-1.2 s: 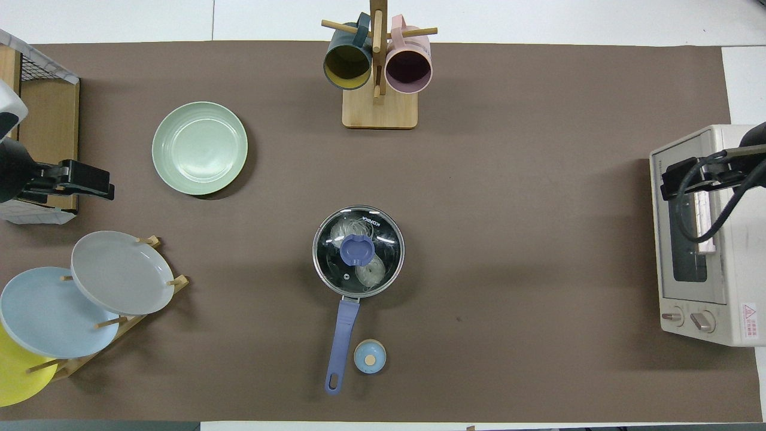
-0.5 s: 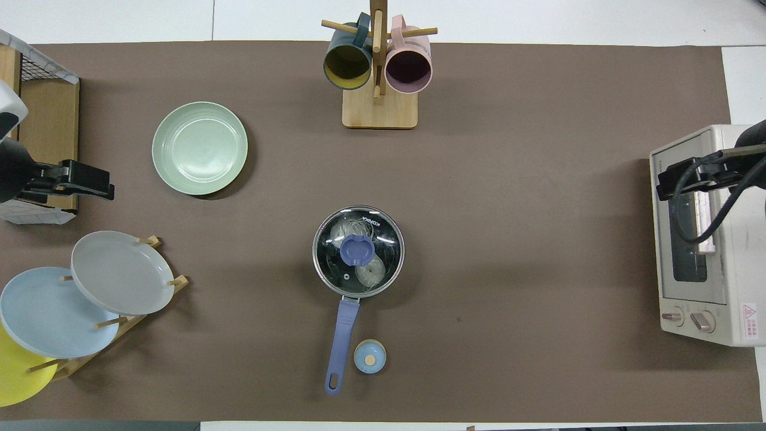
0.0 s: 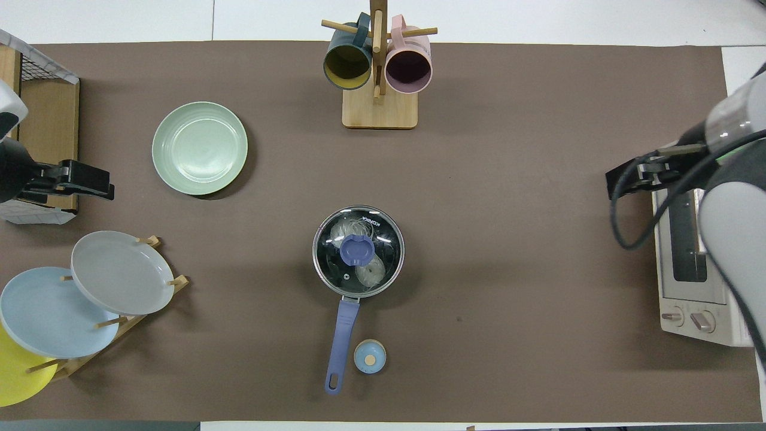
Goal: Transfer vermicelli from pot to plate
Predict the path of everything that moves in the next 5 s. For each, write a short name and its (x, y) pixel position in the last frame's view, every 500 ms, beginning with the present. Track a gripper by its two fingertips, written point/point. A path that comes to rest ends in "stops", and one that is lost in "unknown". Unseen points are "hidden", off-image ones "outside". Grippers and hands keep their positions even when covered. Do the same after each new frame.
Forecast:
glass lid with blue knob: (358, 250) (358, 250) hidden hidden hidden hidden hidden (384, 224) (417, 207) (501, 179) (543, 167)
robot's left gripper: (105, 191)/(39, 195) (105, 191)/(39, 195) (105, 191)/(39, 195) (105, 191)/(39, 195) (105, 191)/(39, 195) (105, 191)/(39, 195) (105, 191)/(39, 195) (105, 191)/(39, 195) (180, 196)/(116, 202) (366, 252)/(318, 257) (384, 256)/(342, 260)
robot's right gripper: (605, 188)/(543, 194) (459, 202)/(402, 204) (393, 232)/(340, 232) (374, 238)/(326, 239) (380, 244)/(333, 244) (378, 246)/(339, 246) (376, 246)/(343, 246) (392, 230)/(358, 231) (449, 194)/(414, 199) (542, 157)/(509, 166) (561, 154)/(531, 164)

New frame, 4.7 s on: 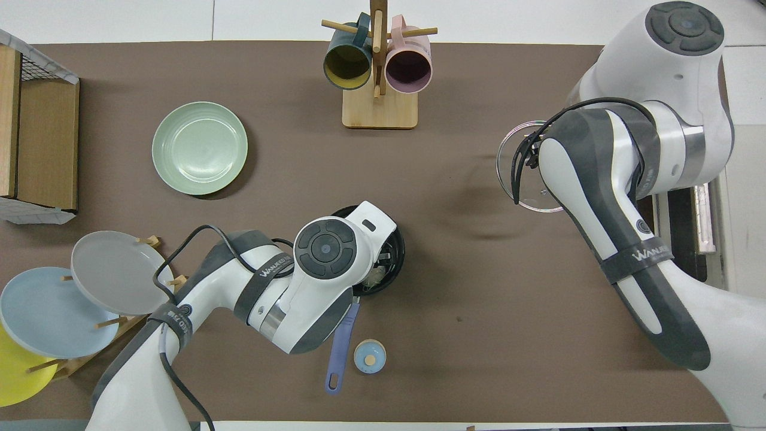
white vermicelli bundle: (358, 251) (358, 251) (358, 251) (314, 229) (234, 184) (184, 153) (195, 153) stops
robot's left gripper: (377, 256)/(333, 261) (382, 255)/(347, 259) (365, 246)/(354, 247) (286, 206)/(273, 207) (166, 155)/(155, 157) (186, 156)/(176, 157) (197, 153)/(186, 153) (181, 146)/(135, 148) (100, 175)/(37, 183) (115, 205)/(52, 213) (109, 196)/(44, 203)
robot's right gripper: (564, 152)/(532, 162) (563, 153)/(534, 164) (556, 153)/(528, 164) (555, 158)/(526, 169) (567, 151)/(526, 166) (627, 161)/(577, 178) (691, 194)/(634, 207) (698, 198)/(640, 209) (720, 199)/(659, 209) (724, 197)/(663, 206) (726, 192)/(663, 201)

